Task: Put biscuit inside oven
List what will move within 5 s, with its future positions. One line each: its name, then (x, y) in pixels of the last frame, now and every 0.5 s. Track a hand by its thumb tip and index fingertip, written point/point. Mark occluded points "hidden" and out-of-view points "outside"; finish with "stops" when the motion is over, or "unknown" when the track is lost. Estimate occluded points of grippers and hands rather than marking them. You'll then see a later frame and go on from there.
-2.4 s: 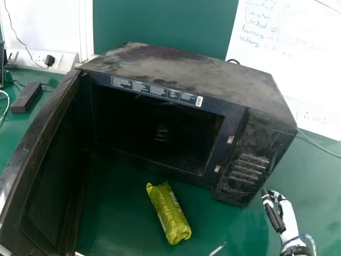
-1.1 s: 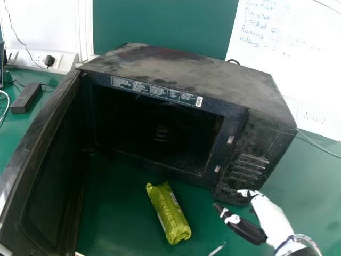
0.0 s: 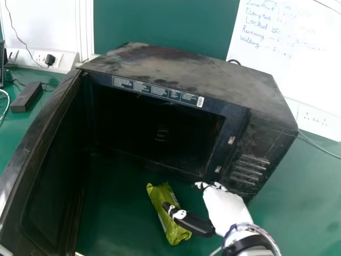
green biscuit packet: (168, 213) (168, 213) (168, 213) (165, 213) (165, 213) (164, 212) (163, 212) (163, 209) (162, 197) (157, 183) (154, 170)
right robot hand: (164, 204)/(192, 186) (159, 205)/(190, 188) (152, 219)/(182, 200) (145, 224)/(174, 205) (146, 220)/(172, 203) (149, 216)/(171, 202) (152, 211)/(171, 201) (154, 206)/(171, 199) (153, 193)/(171, 186) (148, 179)/(166, 170) (145, 168)/(163, 158)

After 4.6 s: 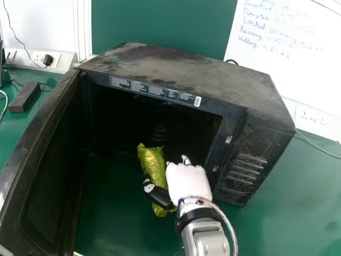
green biscuit packet: (156, 180) (154, 168) (152, 157) (150, 145) (149, 138) (152, 132) (152, 131) (150, 131) (149, 134) stops
right robot hand: (147, 177)/(165, 166) (145, 166)/(163, 155) (143, 155)/(161, 144) (142, 145)/(159, 133) (141, 138)/(157, 126) (146, 133)/(160, 120) (147, 132)/(160, 119) (144, 131)/(159, 118) (142, 135)/(160, 116) (136, 137)/(156, 118) (133, 143)/(154, 122)

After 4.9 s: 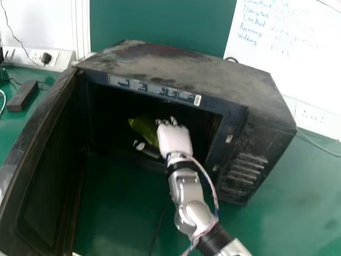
black microwave oven door: (47, 180) (47, 180) (47, 180) (47, 180) (47, 180) (47, 180) (47, 180) (47, 180) (48, 180) (75, 178) (110, 169)
right robot hand: (134, 141)/(155, 121) (129, 150)/(151, 128) (132, 161)/(156, 135) (147, 172)/(165, 147) (176, 176)/(182, 158) (216, 174)/(205, 168) (258, 172)/(231, 176) (283, 179)/(260, 189) (296, 183)/(277, 191) stops
left robot hand: outside outside outside outside outside outside outside outside outside (18, 151)/(63, 146) (23, 155)/(75, 150)

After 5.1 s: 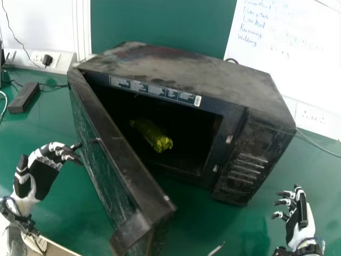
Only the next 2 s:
black microwave oven door: (117, 167) (144, 152) (152, 144) (155, 138) (157, 134)
left robot hand: (24, 156)/(78, 151) (75, 175)/(113, 163) (100, 172)/(133, 160) (118, 163)/(149, 154) (128, 158)/(159, 150)

